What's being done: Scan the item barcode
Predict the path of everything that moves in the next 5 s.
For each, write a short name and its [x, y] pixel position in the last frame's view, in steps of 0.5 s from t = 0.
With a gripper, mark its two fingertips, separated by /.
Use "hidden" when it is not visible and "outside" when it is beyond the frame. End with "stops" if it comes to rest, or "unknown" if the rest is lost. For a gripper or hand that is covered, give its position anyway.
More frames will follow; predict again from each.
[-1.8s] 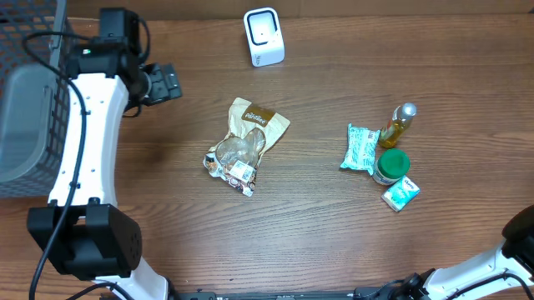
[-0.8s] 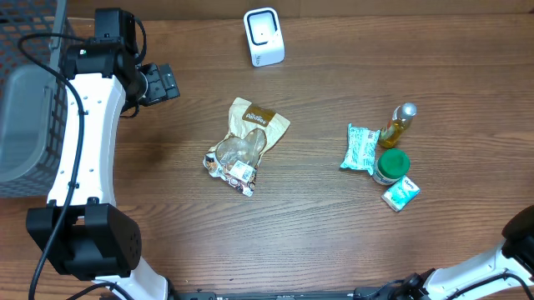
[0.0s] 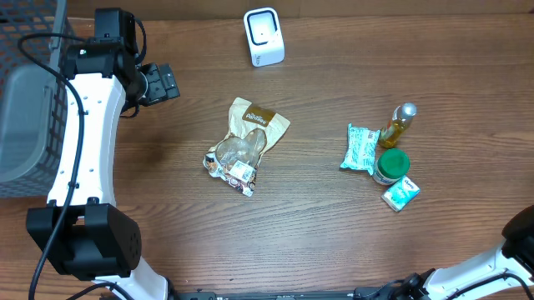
robot's right gripper: outside outside outside outside outside outside [451, 73]/[476, 108] [323, 75]/[359, 91] [267, 100]/[309, 112] [261, 117]/[300, 127] [257, 110]/[295, 121]

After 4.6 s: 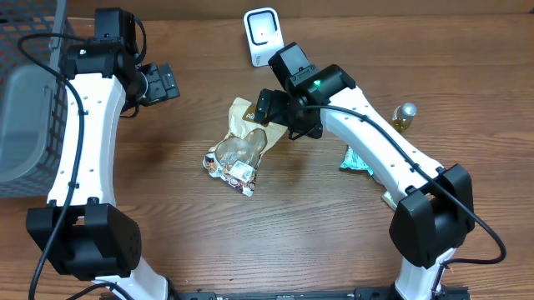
robot's right gripper: [261, 117]/[300, 127] [255, 110]/[293, 121] [252, 111]/[290, 122] [261, 113]/[276, 117] [241, 123]/[279, 133] [242, 121]/[280, 130] [260, 125]/[260, 125] [250, 131]/[254, 132] [248, 139]/[267, 146] [251, 134]/[270, 143] [266, 145]/[267, 146]

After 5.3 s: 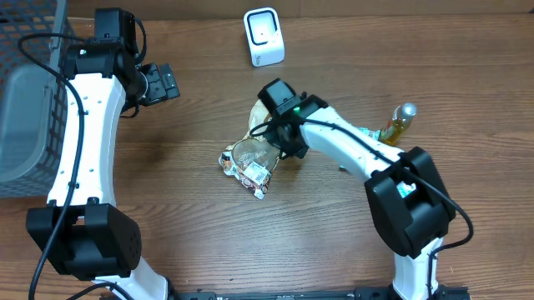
tan and clear snack pouch: [262, 147] [262, 147] [261, 147] [260, 151] [254, 154] [248, 153] stops
robot's left gripper: [129, 106]/[171, 92] [129, 106]/[171, 92] [129, 106]/[171, 92] [129, 106]/[171, 92] [129, 106]/[171, 92] [129, 106]/[171, 92] [129, 106]/[171, 92] [129, 106]/[171, 92] [144, 85]/[165, 77] [183, 127]/[201, 122] [208, 162]/[212, 161]
robot's right gripper: [279, 141]/[286, 145] [285, 108]/[305, 117] [270, 123]/[297, 128] [257, 152]/[286, 158] [209, 179]/[242, 175] [220, 157]/[252, 151] [252, 134]/[286, 131] [258, 136]/[292, 132] stops

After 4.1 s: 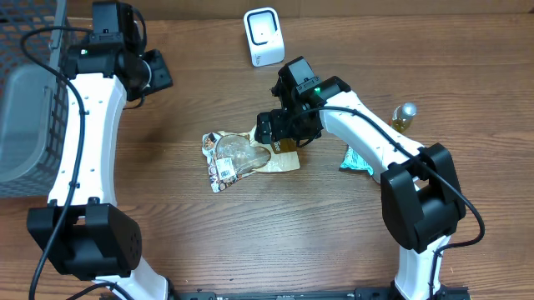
tan and clear snack pouch: [248, 156] [248, 156] [248, 156] [248, 156] [249, 153] [249, 152] [246, 151] [247, 150] [241, 144] [227, 106] [222, 46]
robot's left gripper: [148, 89]/[175, 78] [190, 143]/[210, 138] [207, 161]/[209, 161] [211, 160]/[211, 160] [212, 164]/[213, 164] [213, 166]/[213, 166] [213, 166]/[213, 166] [213, 165]/[214, 165] [203, 133]/[203, 133] [140, 79]/[153, 73] [115, 88]/[153, 70]
robot's right gripper: [259, 138]/[293, 134] [262, 136]/[295, 133] [261, 136]/[295, 133] [260, 134]/[294, 131] [259, 141]/[291, 139] [249, 145]/[276, 145] [247, 147]/[262, 149] [254, 144]/[262, 145] [249, 142]/[254, 142] [239, 107]/[241, 107] [231, 47]/[232, 44]

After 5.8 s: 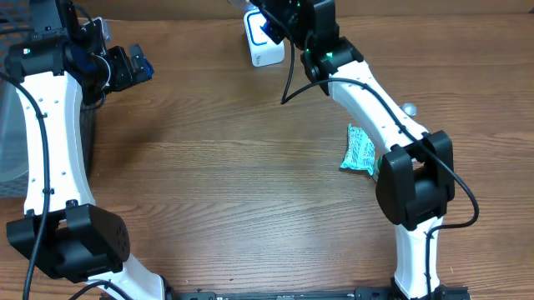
tan and clear snack pouch: [242, 2] [249, 0] [248, 4] [247, 8] [246, 10] [251, 17] [289, 78] [311, 123] [328, 118] [315, 126] [307, 125]
robot's right gripper: outside [269, 5]/[269, 5] [267, 11]/[267, 11] [259, 31]/[259, 31] [253, 40]/[253, 40] [264, 16]/[264, 16] [290, 94]/[291, 94] [297, 112]/[317, 107] [314, 94]/[351, 86] [298, 117]/[335, 104] [288, 110]/[325, 100]

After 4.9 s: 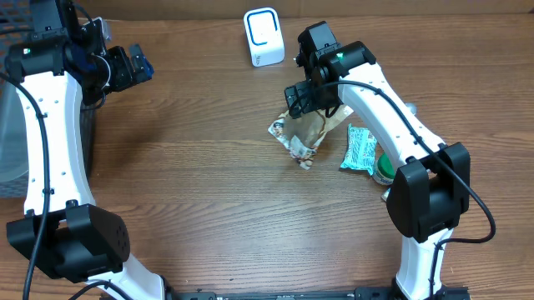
tan and clear snack pouch: [309, 125] [300, 125] [308, 131] [316, 138] [319, 135] [318, 132] [313, 123] [310, 118] [308, 118] [309, 134] [315, 122]
robot's left gripper: [114, 88]/[152, 70] [113, 85]/[151, 66] [141, 91]/[163, 78] [228, 131]/[253, 134] [272, 143]/[291, 162] [275, 133]/[295, 157] [280, 117]/[304, 135] [280, 114]/[307, 128] [268, 113]/[297, 124] [243, 102]/[261, 111] [258, 117]/[274, 135]
robot's right gripper: [293, 109]/[330, 98] [277, 106]/[310, 102] [291, 99]/[320, 102] [286, 106]/[313, 111] [293, 111]/[309, 117] [293, 105]/[303, 113] [292, 95]/[297, 104] [294, 89]/[293, 100] [295, 88]/[293, 101] [297, 84]/[292, 102] [292, 94]/[299, 102]

